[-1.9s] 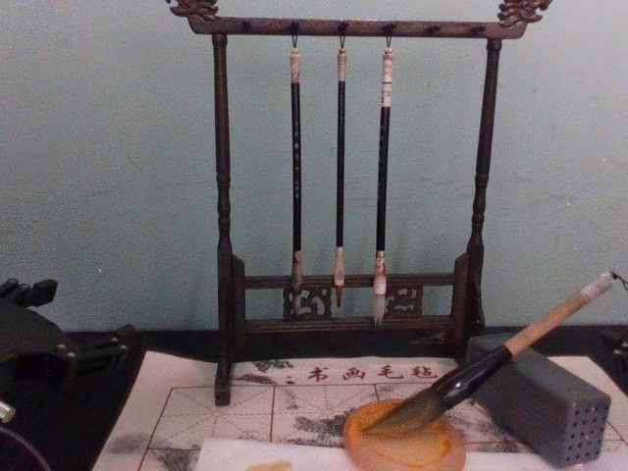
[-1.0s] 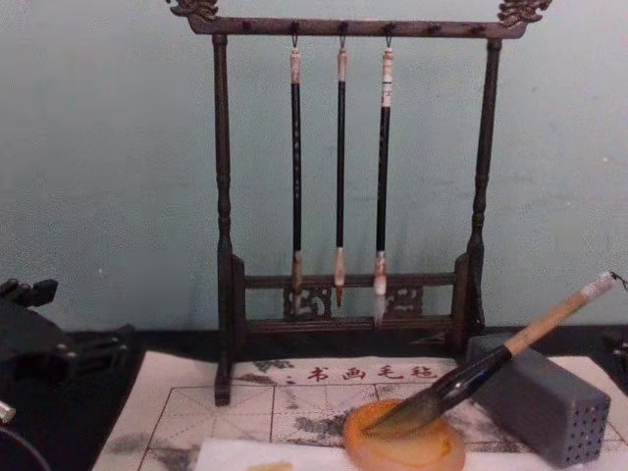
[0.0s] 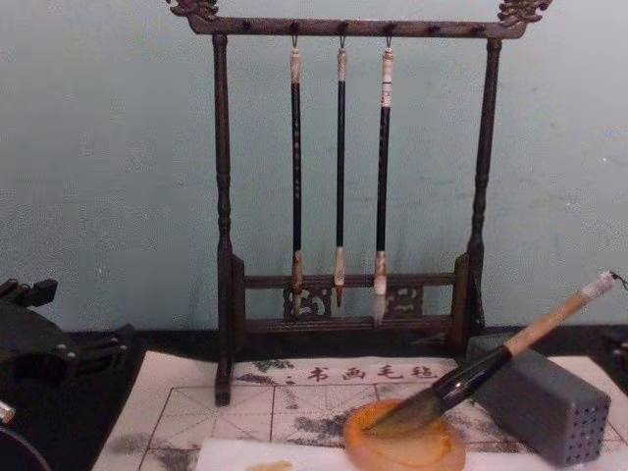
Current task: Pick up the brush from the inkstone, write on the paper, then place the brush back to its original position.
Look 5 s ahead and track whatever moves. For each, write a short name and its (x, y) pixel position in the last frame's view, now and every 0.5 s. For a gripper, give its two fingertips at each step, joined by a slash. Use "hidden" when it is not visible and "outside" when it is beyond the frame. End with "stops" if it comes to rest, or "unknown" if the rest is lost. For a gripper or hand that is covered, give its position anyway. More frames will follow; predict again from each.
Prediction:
right gripper: (606, 340)/(626, 378) (606, 340)/(626, 378) (603, 340)/(626, 378) (585, 342)/(626, 378) (574, 316)/(626, 343) (552, 303)/(610, 331) (530, 290)/(593, 318) (519, 283)/(580, 309) (516, 278)/(575, 305) (510, 280)/(568, 306) (505, 280)/(561, 305)

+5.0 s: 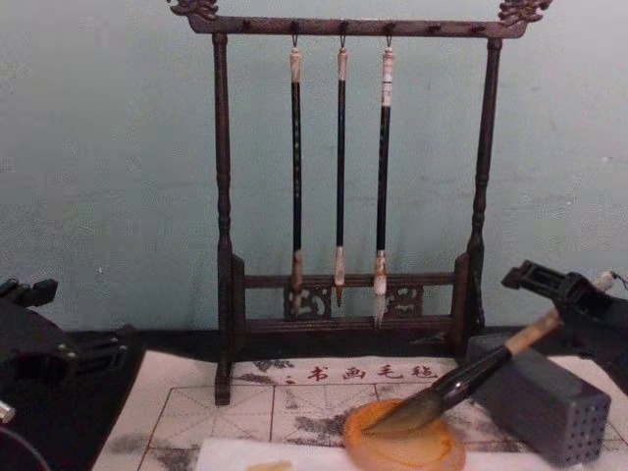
large calligraphy brush with wooden handle: (487, 360) (487, 360) (487, 359) (488, 358) (490, 352) (495, 330) (503, 315) (511, 308) (524, 302) (533, 293) (530, 287)
right gripper: (505, 280)/(561, 305) (508, 284)/(562, 307) (514, 290)/(556, 307) (520, 296)/(549, 307) (523, 292)/(545, 299) (521, 261)/(542, 268) (523, 243)/(543, 251) (527, 234)/(549, 243) (540, 226)/(561, 235) (549, 212)/(570, 221) (544, 197)/(567, 206)

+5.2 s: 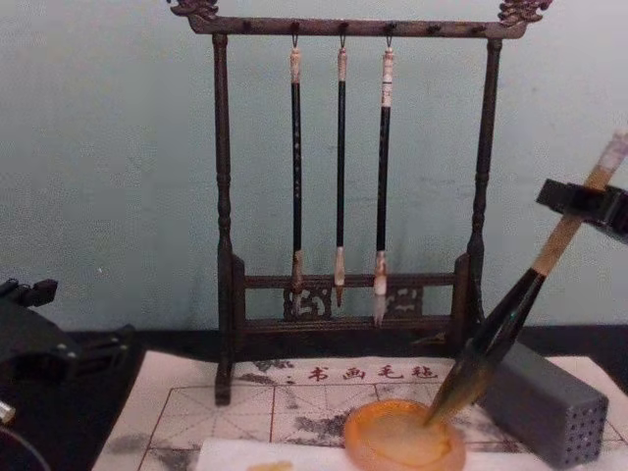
large calligraphy brush with wooden handle: (527, 286) (511, 316) (496, 351) (488, 361) (491, 363) (502, 365) (518, 367) (536, 371) (544, 375) (552, 380) (563, 387)
right gripper: (540, 192)/(563, 201) (513, 217)/(540, 228) (491, 245)/(520, 261) (478, 253)/(509, 269) (480, 256)/(511, 272) (491, 259)/(521, 276) (507, 260)/(538, 278) (527, 264)/(557, 282) (535, 268)/(568, 286) (544, 272)/(578, 290) (551, 277)/(588, 296)

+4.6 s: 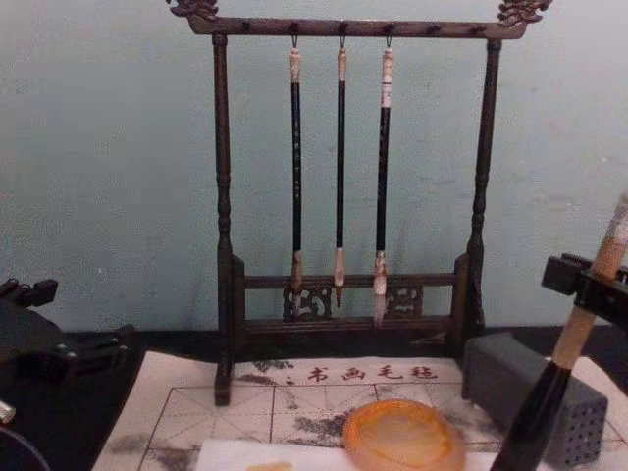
large calligraphy brush with wooden handle: (553, 381) (565, 388) (572, 378) (565, 334) (542, 293) (515, 291) (501, 313) (499, 333) (497, 344) (496, 354) (494, 358)
right gripper: (546, 273)/(580, 290) (553, 278)/(590, 297) (561, 262)/(599, 282) (562, 217)/(597, 233) (548, 192)/(575, 203) (532, 207)/(555, 215) (529, 242)/(550, 247) (533, 273)/(553, 276) (533, 289)/(553, 291) (533, 304)/(552, 306) (531, 309)/(552, 310)

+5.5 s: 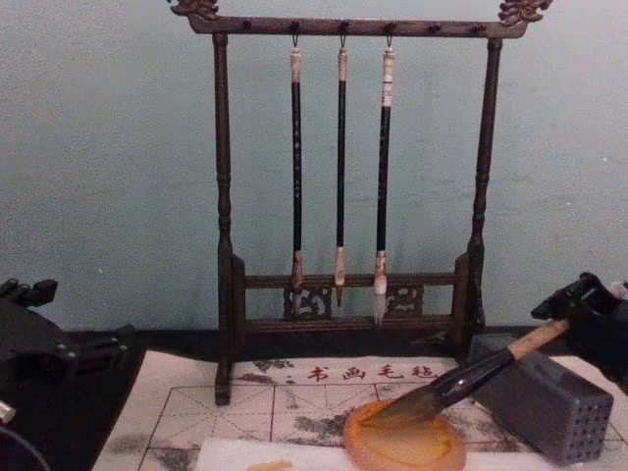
right gripper: (533, 312)/(552, 314) (527, 304)/(566, 318) (528, 296)/(576, 318) (533, 290)/(585, 315) (538, 284)/(594, 312) (572, 295)/(626, 325) (574, 325)/(626, 363) (566, 343)/(623, 393) (563, 355)/(620, 412) stops

